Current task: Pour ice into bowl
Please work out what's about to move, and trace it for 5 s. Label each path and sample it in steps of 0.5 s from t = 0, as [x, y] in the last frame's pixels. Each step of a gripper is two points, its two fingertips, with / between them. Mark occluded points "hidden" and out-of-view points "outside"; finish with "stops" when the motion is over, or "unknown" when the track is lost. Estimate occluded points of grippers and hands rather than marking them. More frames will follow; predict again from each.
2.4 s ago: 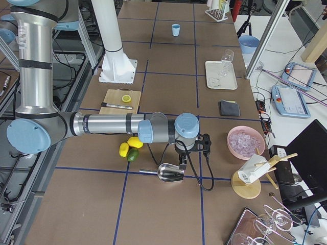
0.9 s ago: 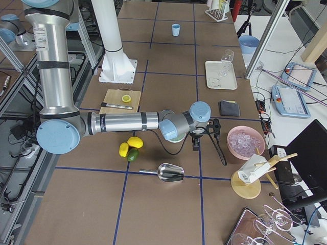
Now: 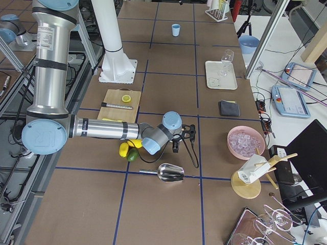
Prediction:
pale green bowl: [174, 134] [174, 134] [174, 134] [172, 126] [174, 97] [175, 68] [173, 55] [173, 49] [174, 51] [175, 52] [176, 53]
robot's left gripper: [183, 0]/[181, 5] [182, 1]/[181, 6] [182, 2]/[180, 7] [180, 7]/[179, 12] [176, 8]/[175, 13] [172, 16]/[172, 20] [171, 21]/[171, 25] [172, 25]/[173, 29] [174, 25]/[175, 30] [175, 28]/[176, 33] [176, 28]/[176, 33]
robot's right gripper: [177, 134]/[177, 149] [173, 135]/[172, 147] [171, 138]/[171, 141] [169, 133]/[169, 134] [173, 108]/[173, 108] [171, 73]/[171, 73] [168, 57]/[168, 57] [170, 53]/[170, 53] [171, 55]/[170, 55] [173, 58]/[173, 59] [174, 58]/[173, 58]

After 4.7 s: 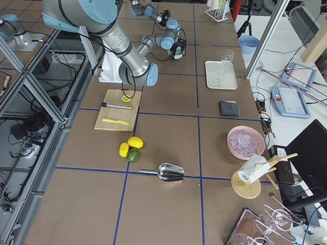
light blue cup: [176, 30] [176, 30] [176, 30] [176, 30] [176, 26] [177, 22] [178, 23] [180, 27] stops
robot's left gripper: [175, 28]/[176, 33] [176, 28]/[177, 33] [176, 28]/[177, 33] [177, 29]/[177, 33] [178, 27]/[178, 31] [179, 25]/[178, 29] [179, 24]/[179, 29] [181, 29]/[180, 35] [184, 26]/[183, 34] stops
robot's right gripper: [173, 58]/[173, 59] [174, 58]/[174, 58] [176, 54]/[174, 60] [177, 47]/[174, 55] [180, 42]/[177, 51] [178, 51]/[174, 61] [176, 57]/[173, 67] stops

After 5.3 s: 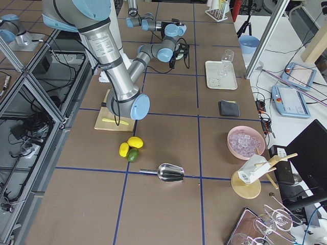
robot's left gripper: [184, 26]/[182, 33] [184, 25]/[183, 32] [184, 25]/[183, 31] [184, 25]/[183, 30] [184, 23]/[183, 28] [184, 23]/[183, 27] [184, 22]/[183, 27] [184, 22]/[183, 28] [183, 26]/[181, 32] [182, 28]/[178, 35] [179, 26]/[175, 33]

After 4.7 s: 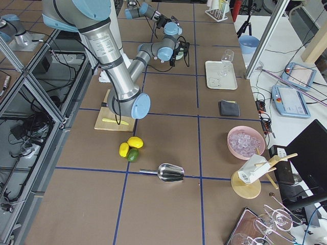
light blue cup: [178, 31] [177, 26] [176, 22] [177, 17] [178, 17] [179, 21] [179, 24] [178, 27] stops
robot's left gripper: [181, 28]/[176, 35] [178, 24]/[175, 31] [178, 18]/[175, 25] [179, 17]/[177, 23] [180, 15]/[180, 20] [181, 21]/[181, 25] [180, 24]/[180, 29] [179, 26]/[179, 31] stops
robot's right gripper: [176, 55]/[174, 66] [177, 55]/[174, 66] [177, 53]/[174, 64] [175, 52]/[172, 63] [174, 53]/[172, 63] [174, 52]/[172, 62] [176, 52]/[174, 61] [177, 51]/[175, 59] [175, 53]/[173, 61] [174, 56]/[173, 59] [174, 56]/[174, 56]

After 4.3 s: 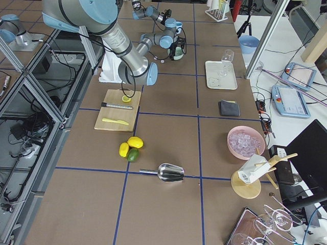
pale green bowl: [176, 53] [177, 50] [178, 47] [180, 43] [182, 41] [180, 50] [177, 61] [177, 80] [177, 101] [176, 119] [171, 133]
robot's left gripper: [179, 28]/[178, 32] [179, 28]/[178, 32] [179, 28]/[178, 32] [178, 26]/[178, 32] [179, 25]/[178, 30] [181, 19]/[180, 25] [189, 12]/[187, 18] [200, 4]/[197, 12] outside/[200, 6] outside/[199, 4] outside/[198, 4]
robot's right gripper: [174, 55]/[172, 60] [173, 57]/[173, 58] [175, 54]/[175, 54] [179, 49]/[179, 50] [181, 46]/[181, 47] [181, 47]/[181, 48] [177, 64]/[177, 65] [178, 92]/[178, 92] [178, 120]/[179, 121] [171, 140]/[171, 141] [172, 137]/[172, 145]

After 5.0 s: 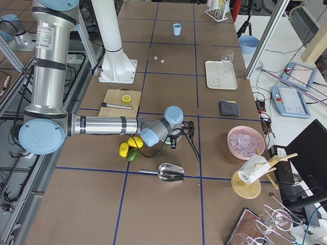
robot's left gripper: outside/[198, 4] outside outside outside stops
robot's right gripper: [173, 136]/[173, 145] [178, 140]/[181, 155] [179, 144]/[182, 162] [175, 148]/[177, 166] [177, 149]/[178, 167] [177, 147]/[178, 165] [177, 148]/[178, 166] [176, 151]/[177, 170] [176, 153]/[177, 171] [177, 157]/[177, 176] [177, 162]/[176, 180]

